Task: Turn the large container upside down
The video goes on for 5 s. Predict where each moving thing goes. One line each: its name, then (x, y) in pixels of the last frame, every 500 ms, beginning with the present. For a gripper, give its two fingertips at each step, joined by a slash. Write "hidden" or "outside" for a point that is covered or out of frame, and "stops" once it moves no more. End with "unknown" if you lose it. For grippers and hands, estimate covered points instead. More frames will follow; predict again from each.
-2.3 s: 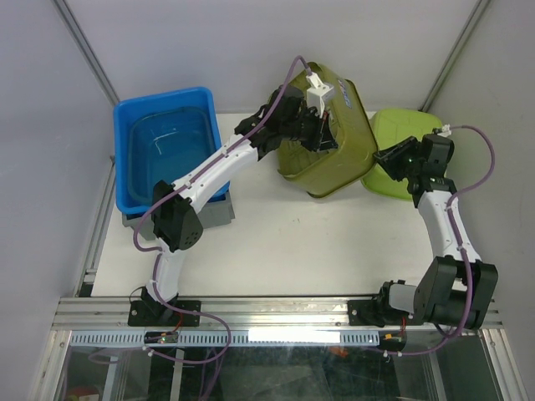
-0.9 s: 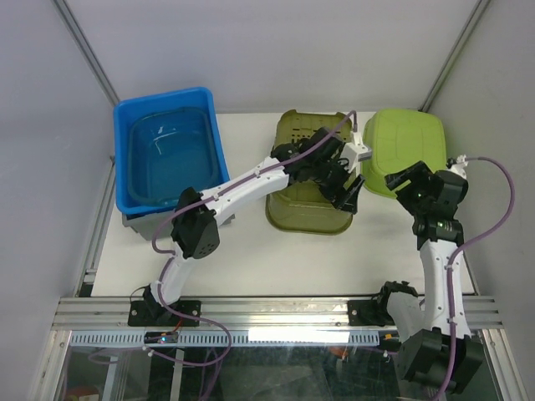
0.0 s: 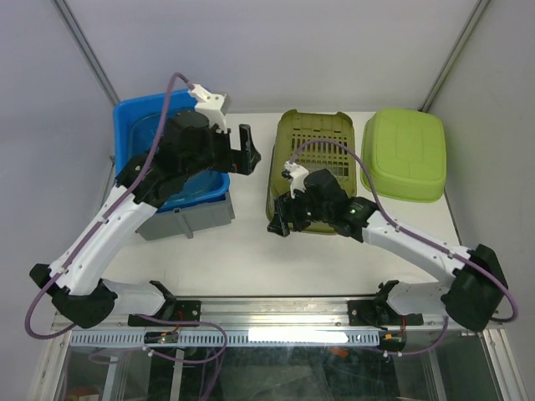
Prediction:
olive green slotted basket: (312, 173) (316, 149) (320, 136) (321, 134) (321, 134) (322, 134) (325, 133) stops
translucent teal basin: (170, 157) (170, 157) (170, 157) (170, 157) (170, 157) (170, 157) (170, 157) (170, 157) (168, 157) (163, 131) (181, 90)
robot's left gripper: (228, 151)/(260, 156) (220, 157)/(252, 161) (217, 159)/(249, 163) (214, 160)/(246, 163) (194, 158)/(226, 155) (190, 165)/(221, 161) (192, 177)/(222, 174) (198, 180)/(218, 179) (207, 179)/(213, 179) (196, 137)/(200, 137) (196, 102)/(200, 103)
robot's right gripper: (268, 227)/(283, 219) (298, 180)/(317, 181) (335, 173)/(355, 180) (351, 171)/(371, 180) (345, 165)/(365, 172) (274, 166)/(296, 166) (273, 157)/(296, 160) (281, 164)/(303, 167) (296, 167)/(319, 171) (311, 160)/(336, 166) (339, 159)/(363, 168)

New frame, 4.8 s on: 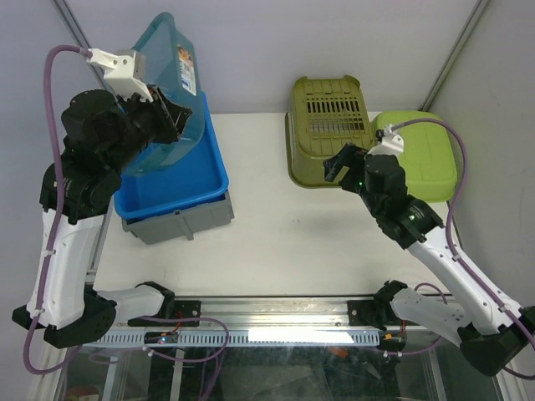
translucent teal basin: (160, 99) (223, 74) (275, 61) (323, 128) (362, 191) (376, 215) (381, 229) (381, 238) (376, 242) (373, 238) (371, 234)
robot's left gripper: (187, 109)/(191, 109) (218, 88)/(221, 89) (246, 83)/(247, 85) (296, 133)/(297, 134) (331, 169)/(331, 168) (347, 188)/(346, 186) (350, 197)/(350, 195) (348, 211)/(349, 195) (337, 225)/(349, 206) (329, 209)/(346, 197) (339, 199)/(361, 200)
robot's right gripper: (327, 160)/(351, 168) (369, 163)/(393, 174) (396, 170)/(419, 184) (406, 161)/(431, 176) (458, 125)/(486, 145) (437, 125)/(467, 141) (424, 128)/(454, 142) (420, 133)/(449, 147) (422, 140)/(451, 153) (413, 147)/(441, 159) (390, 164)/(418, 171)

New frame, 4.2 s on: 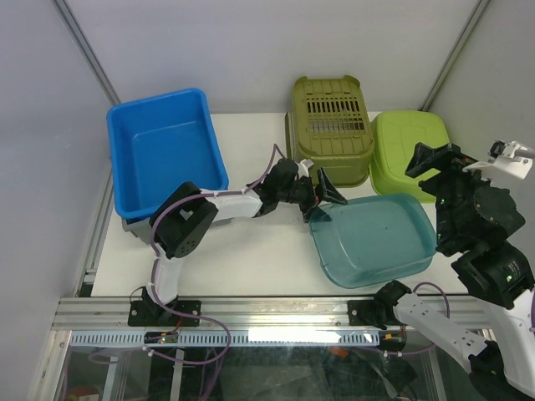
translucent teal basin: (374, 240) (372, 236) (370, 232) (367, 231) (360, 249) (361, 248) (361, 248) (379, 248) (400, 248) stops
robot's left gripper: (332, 219)/(347, 203) (332, 198)/(354, 192) (339, 197)/(361, 198) (336, 190)/(348, 181) (318, 187)/(341, 184) (308, 177)/(336, 181) (285, 190)/(313, 192) (306, 239)/(329, 242) (350, 243)/(369, 243) (333, 217)/(357, 224) (208, 144)/(239, 136)
robot's right gripper: (419, 143)/(448, 155) (393, 158)/(421, 167) (394, 165)/(422, 173) (393, 168)/(421, 176) (393, 169)/(421, 177) (390, 168)/(419, 176) (383, 167)/(412, 175) (383, 168)/(411, 175) (388, 173)/(416, 181) (394, 171)/(421, 180) (330, 179)/(357, 184)

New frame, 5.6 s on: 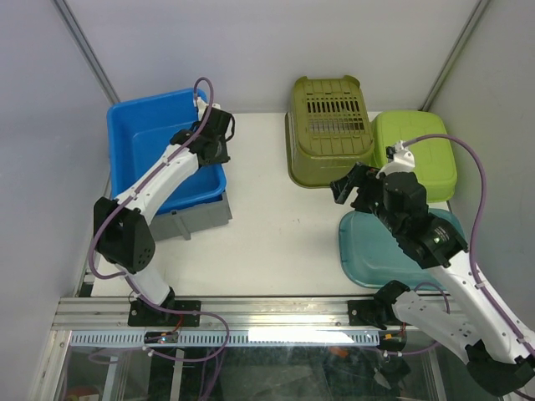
large blue tub: (166, 154) (180, 142) (200, 125) (238, 121) (271, 135) (287, 153) (290, 176) (290, 196) (300, 218) (305, 231) (308, 244)
robot's left gripper: (214, 159)/(220, 158) (200, 135)/(205, 135) (196, 97)/(201, 97) (209, 96)/(212, 96) (247, 130)/(249, 129) (257, 143)/(257, 142) (259, 160)/(259, 161) (262, 179)/(263, 179) (277, 200)/(277, 201) (289, 208)/(290, 208) (289, 214)/(289, 214)
robot's right gripper: (333, 183)/(358, 188) (329, 183)/(354, 188) (326, 182)/(350, 188) (342, 174)/(366, 182) (395, 158)/(420, 170) (398, 152)/(426, 163) (369, 168)/(399, 146) (325, 194)/(345, 159) (335, 214)/(352, 171) (318, 230)/(323, 199) (317, 220)/(318, 214)

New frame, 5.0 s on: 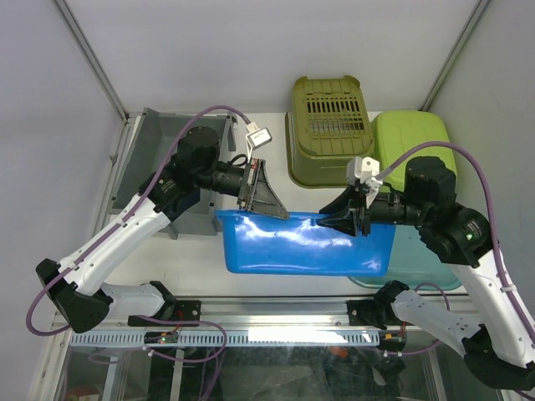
translucent teal basin: (403, 248) (413, 249) (419, 248) stops
large blue tub: (308, 243) (294, 254) (280, 241) (282, 242) (284, 245) (285, 246) (284, 249) (276, 242) (266, 248) (259, 253) (257, 251)
grey crate: (176, 174) (176, 174) (176, 171) (176, 170) (178, 170) (189, 150) (195, 136) (190, 120) (145, 110) (126, 113) (144, 110)
robot's left gripper: (289, 214)/(289, 214) (280, 212)/(285, 214) (230, 162)/(256, 160) (212, 148)/(241, 143) (226, 159)/(231, 159) (218, 133)/(221, 133) (199, 98)/(202, 96) (196, 104)/(198, 101) (151, 93)/(154, 90) (150, 99)/(153, 97) (159, 98)/(161, 95)
robot's right gripper: (317, 221)/(318, 213) (303, 225)/(303, 223) (284, 201)/(285, 199) (290, 207)/(291, 206) (290, 209)/(291, 208) (291, 211)/(291, 209) (291, 215)/(291, 213) (284, 204)/(284, 202) (281, 196)/(282, 196) (291, 206)/(299, 204) (306, 199)/(327, 194)

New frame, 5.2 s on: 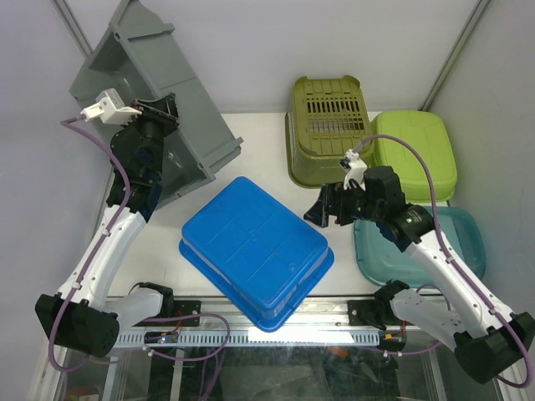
large blue tub: (257, 251) (253, 253) (250, 255) (241, 261) (240, 260) (235, 258) (235, 258) (236, 259) (242, 260) (249, 261) (247, 261)
grey crate: (154, 107) (135, 102) (116, 96) (108, 93) (124, 97) (127, 99) (127, 99) (127, 99) (128, 99) stops
robot's left gripper: (168, 95)/(171, 92) (175, 100)/(177, 98) (134, 82)/(137, 79) (124, 80)/(127, 78) (141, 80)/(144, 78) (144, 81)/(146, 78) stops
robot's right gripper: (305, 216)/(326, 210) (280, 211)/(305, 210) (229, 191)/(249, 192) (244, 199)/(266, 192) (300, 255)/(325, 260) (300, 256)/(321, 264) (309, 274)/(331, 280) (299, 281)/(311, 282) (322, 271)/(326, 272) (321, 271)/(327, 272) (307, 272)/(313, 273)

